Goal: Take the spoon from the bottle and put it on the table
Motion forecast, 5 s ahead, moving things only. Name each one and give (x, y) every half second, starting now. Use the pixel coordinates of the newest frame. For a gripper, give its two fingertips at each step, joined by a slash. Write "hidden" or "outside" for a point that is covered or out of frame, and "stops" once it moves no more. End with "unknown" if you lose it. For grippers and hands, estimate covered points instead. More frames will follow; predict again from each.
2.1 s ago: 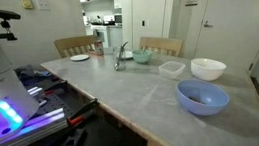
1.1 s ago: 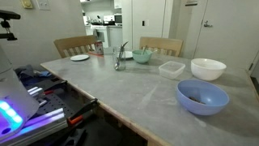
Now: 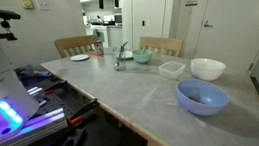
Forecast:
black robot gripper: (102, 9)/(117, 7) (107, 17)/(123, 17) (107, 22)/(123, 22) (101, 29)/(116, 28) (111, 32)/(126, 31) (117, 37)/(131, 37) (120, 42)/(133, 42) (119, 45)/(132, 46) (120, 47)/(129, 48) (121, 47)/(126, 48) (121, 47)/(124, 47)

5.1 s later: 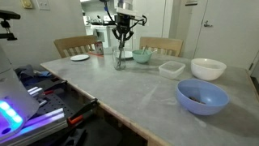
metal spoon: (121, 54) (121, 51) (120, 45) (117, 39) (113, 33) (110, 29) (109, 35) (111, 40) (113, 42) (115, 43) (117, 44)
black robot gripper: (121, 47)/(123, 47) (120, 45)/(122, 45) (119, 38)/(122, 38) (115, 31)/(118, 32) (111, 25)/(114, 25) (108, 21)/(110, 21) (107, 26)/(110, 26) (109, 31)/(112, 31) (111, 32)/(113, 32) (113, 34)/(115, 34) (116, 35)/(118, 34)

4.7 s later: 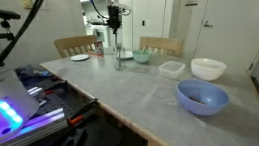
metal spoon: (116, 43) (118, 45) (118, 47) (114, 46) (107, 43) (108, 47) (107, 50) (108, 49) (109, 49) (109, 48) (111, 49)
black robot gripper: (115, 34)/(117, 34) (116, 35)/(118, 35) (116, 38)/(118, 37) (112, 38)/(114, 37) (106, 35)/(108, 35) (107, 39)/(108, 39) (107, 41)/(108, 41) (106, 42)/(108, 41) (106, 41)/(108, 41) (106, 40)/(108, 39) (108, 42)/(110, 41)

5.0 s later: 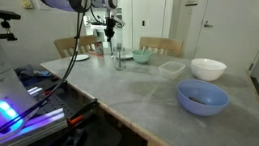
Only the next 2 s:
metal spoon: (111, 49) (111, 54) (109, 57) stops
black robot gripper: (108, 42)/(110, 41) (106, 43)/(108, 41) (105, 44)/(107, 41) (104, 39)/(109, 39) (107, 31)/(116, 32)

